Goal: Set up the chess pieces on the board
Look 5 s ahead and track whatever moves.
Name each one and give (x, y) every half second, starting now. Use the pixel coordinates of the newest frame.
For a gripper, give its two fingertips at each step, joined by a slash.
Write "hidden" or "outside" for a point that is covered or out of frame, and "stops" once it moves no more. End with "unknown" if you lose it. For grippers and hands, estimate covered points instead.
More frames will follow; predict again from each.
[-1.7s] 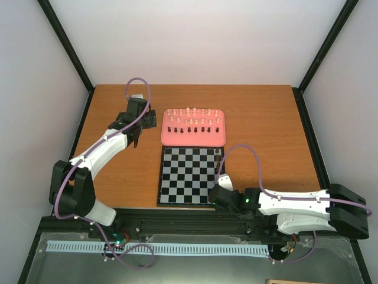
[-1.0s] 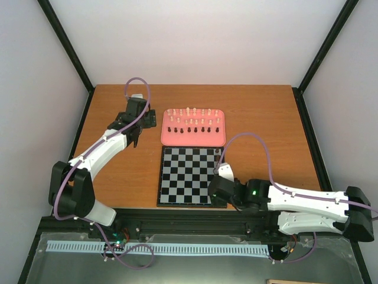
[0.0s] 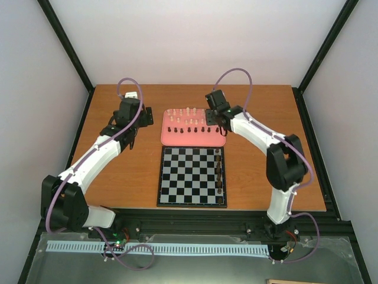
robot's right gripper: (210, 116)/(220, 115) (212, 122)/(220, 121) (214, 126)/(220, 125) (215, 127)/(220, 126) (216, 127)/(218, 127) (217, 128)/(219, 128) (204, 132)/(206, 132) (209, 145)/(211, 145) (208, 147)/(210, 147) stops

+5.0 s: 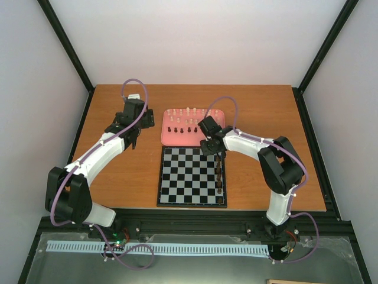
robot's right gripper: (208, 149)/(210, 148) (207, 149)/(212, 148) (204, 146)/(212, 144) (200, 129)/(208, 127) (205, 128)/(212, 127) (207, 129)/(210, 128) (208, 129)/(210, 128) (208, 126)/(209, 126) (205, 145)/(206, 144) (208, 154)/(209, 153) (207, 158)/(208, 157)

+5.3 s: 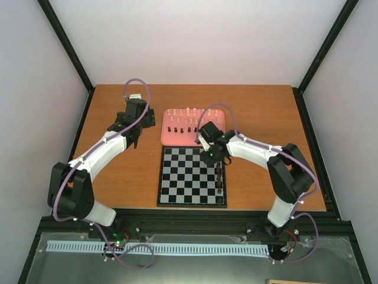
robot's right gripper: (207, 159)/(209, 158) (208, 158)/(210, 157) (209, 157)/(210, 156) (209, 157)/(211, 155) (206, 154)/(211, 151) (197, 131)/(205, 127) (199, 128)/(206, 125) (200, 128)/(206, 125) (201, 128)/(203, 127) (204, 124)/(206, 123) (203, 147)/(205, 146)

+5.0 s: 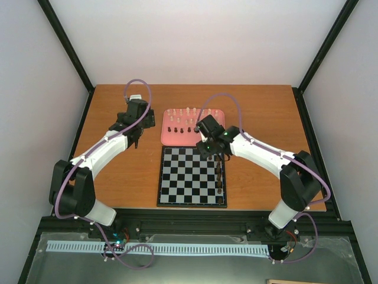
robot's right gripper: (203, 148)/(205, 147) (206, 157)/(208, 156) (208, 161)/(209, 160) (208, 162)/(210, 162) (209, 163)/(211, 162) (208, 163)/(210, 162) (208, 163)/(211, 161) (207, 163)/(211, 161) (207, 162)/(211, 160) (195, 147)/(206, 141) (192, 129)/(201, 126)

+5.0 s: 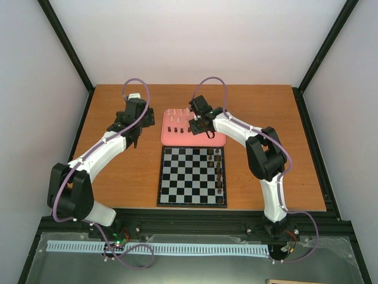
robot's right gripper: (193, 129)/(201, 125) (192, 131)/(199, 129) (192, 128)/(196, 127) (195, 129)/(197, 128) (196, 128)/(198, 127) (200, 149)/(202, 148) (209, 163)/(210, 163) (206, 167)/(208, 166) (208, 170)/(210, 169) stops

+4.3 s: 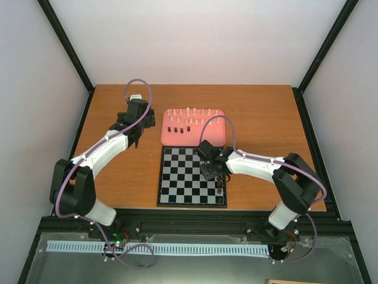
robot's right gripper: (209, 170)/(211, 169) (209, 170)/(212, 169) (208, 170)/(212, 168) (206, 169)/(212, 166) (194, 155)/(204, 150) (187, 133)/(197, 128) (185, 131)/(193, 128) (184, 129)/(191, 126) (186, 127)/(191, 126) (188, 128)/(189, 127) (194, 127)/(196, 126)

